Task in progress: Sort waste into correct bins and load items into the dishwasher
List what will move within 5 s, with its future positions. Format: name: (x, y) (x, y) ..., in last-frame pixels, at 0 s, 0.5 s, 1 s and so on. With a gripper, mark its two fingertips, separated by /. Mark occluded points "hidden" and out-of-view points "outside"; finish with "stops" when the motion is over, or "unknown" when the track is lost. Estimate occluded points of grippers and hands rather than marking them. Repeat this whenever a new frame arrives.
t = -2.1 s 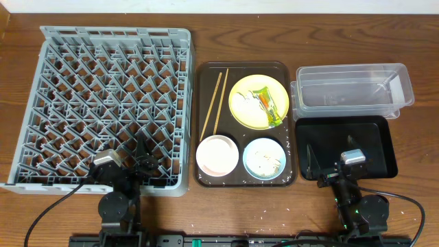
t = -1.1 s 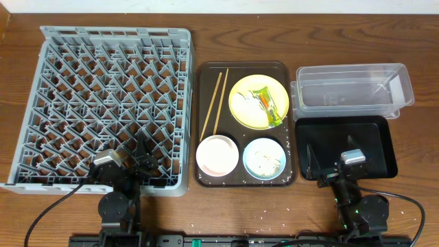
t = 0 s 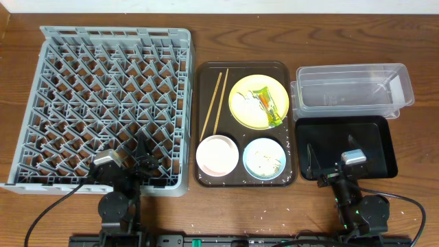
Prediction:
green and orange snack wrapper: (268, 106) (268, 106) (268, 106) (268, 106) (268, 106) (285, 69) (310, 76) (335, 90) hidden hidden hidden
robot's left gripper: (109, 147)/(139, 136) (136, 139)/(166, 140) (145, 122)/(176, 117) (151, 127)/(181, 118) stops
robot's right gripper: (310, 145)/(347, 137) (296, 153)/(329, 138) (298, 124)/(330, 117) (263, 99)/(288, 96) (270, 110)/(278, 110) (283, 89)/(283, 89) (334, 81)/(339, 85) (264, 81)/(281, 81) (246, 100)/(259, 99) (287, 73)/(287, 73) (317, 72)/(342, 87)

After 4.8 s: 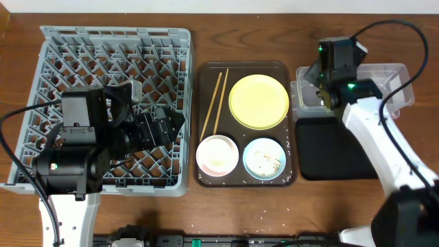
white cup: (217, 154) (217, 154) (219, 153) (222, 147) (248, 108) (243, 111) (228, 122) (224, 116) (185, 117) (99, 151) (79, 161)
robot's left gripper: (151, 127)/(181, 119) (151, 127)/(181, 119) (151, 127)/(181, 119) (151, 124)/(181, 116) (167, 105)/(192, 100) (202, 103)/(207, 107) (224, 120)/(225, 128) (223, 116)/(226, 122) (161, 126)/(178, 116) (76, 170)/(90, 146) (70, 171)/(83, 148)
robot's right gripper: (324, 70)/(329, 74) (292, 79)/(312, 84) (225, 138)/(242, 133) (232, 145)/(232, 145) (264, 102)/(264, 102) (253, 100)/(253, 100) (228, 107)/(228, 107) (227, 112)/(231, 93) (254, 111)/(270, 106) (254, 121)/(275, 114) (254, 120)/(276, 114)

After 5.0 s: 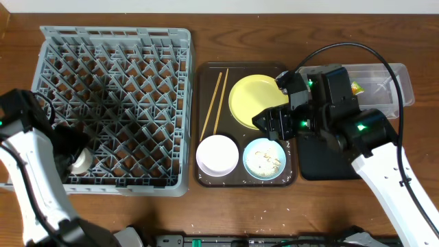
white cup: (79, 161) (86, 170) hidden hidden hidden hidden hidden hidden hidden hidden hidden
light blue bowl: (264, 158) (264, 158) (264, 158) (264, 158) (267, 158) (277, 153) (290, 144) (304, 140) (322, 137) (332, 133) (335, 128)
rice food scraps: (265, 162) (265, 162) (265, 162) (265, 162) (268, 162) (278, 156) (290, 147) (306, 146) (326, 156) (336, 160) (340, 158)
robot's left gripper: (70, 171)/(83, 148) (77, 173)/(94, 146) (133, 138)/(162, 130) (139, 141)/(169, 137) stops
robot's right gripper: (254, 120)/(276, 114) (255, 122)/(277, 116) (244, 148)/(260, 142) (244, 160)/(253, 158) (244, 163)/(250, 162) (255, 159)/(255, 159) (254, 145)/(254, 145) (294, 132)/(294, 132) (324, 136)/(324, 136) (335, 134)/(335, 134) (336, 131)/(336, 131)

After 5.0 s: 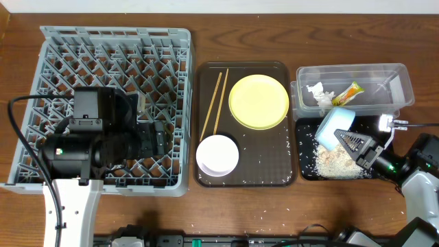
light blue bowl: (335, 128) (333, 127) (317, 132) (299, 139) (287, 142) (274, 146) (266, 148) stops
wooden chopstick: (211, 106) (211, 106) (211, 106) (211, 106) (211, 106) (211, 106) (211, 106) (211, 106) (211, 106) (212, 106) (192, 117)
robot's left gripper: (138, 141)/(169, 137) (138, 142)/(169, 137) (138, 142)/(169, 137) (138, 142)/(169, 137) (138, 137)/(169, 133) (181, 113)/(209, 119) (209, 97)/(226, 105) (211, 97)/(219, 101) (208, 98)/(212, 99) (214, 94)/(216, 94) (176, 99)/(178, 99)
robot's right gripper: (336, 131)/(336, 131) (336, 128)/(336, 128) (325, 128)/(325, 128) (278, 145)/(278, 145) (254, 159)/(263, 157) (280, 120)/(299, 121) (282, 129)/(299, 131) (283, 130)/(299, 131) stops

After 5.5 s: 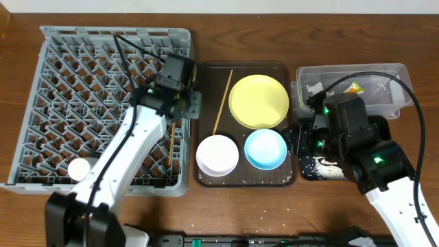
light blue bowl: (265, 149) (265, 149) (265, 149) (265, 149) (265, 149) (265, 149) (265, 149) (265, 149) (274, 148) (274, 143) (275, 136)
wooden chopstick: (222, 103) (222, 103) (222, 103) (206, 108) (185, 114) (180, 128) stops
robot's left gripper: (177, 102)/(194, 103) (207, 104)/(222, 108) (212, 111)/(222, 114) (216, 110)/(217, 111) (179, 113)/(181, 113) (174, 122)/(188, 123) (174, 121)/(197, 124) (162, 131)/(195, 136) stops
robot's right gripper: (283, 133)/(298, 134) (283, 133)/(298, 134) (282, 131)/(298, 132) (282, 131)/(298, 132) (282, 131)/(298, 132) (282, 131)/(298, 132) (270, 141)/(288, 139) (245, 144)/(261, 140) (249, 157)/(255, 156) (258, 150)/(258, 150) (252, 135)/(252, 135)

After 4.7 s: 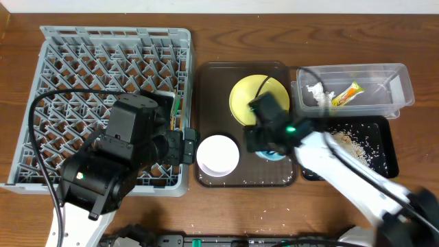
light blue bowl: (272, 140) (274, 139) (271, 146) (268, 154) stops
pale pink bowl: (217, 156) (217, 156) (217, 156) (217, 156) (217, 156) (216, 153) (214, 138) (213, 121) (213, 118) hidden (213, 118)
robot's left gripper: (160, 130)/(197, 136) (160, 130)/(197, 136) (160, 134)/(196, 140) (165, 132)/(200, 138) (218, 146)/(239, 150) (231, 149)/(238, 149) (237, 142)/(238, 142) (185, 97)/(186, 97) (203, 117)/(210, 118) (232, 140)/(245, 143) (240, 149)/(253, 152)
robot's right gripper: (250, 139)/(250, 139) (250, 140)/(250, 140) (251, 155)/(251, 155) (253, 139)/(270, 139) (287, 131)/(305, 137) stops

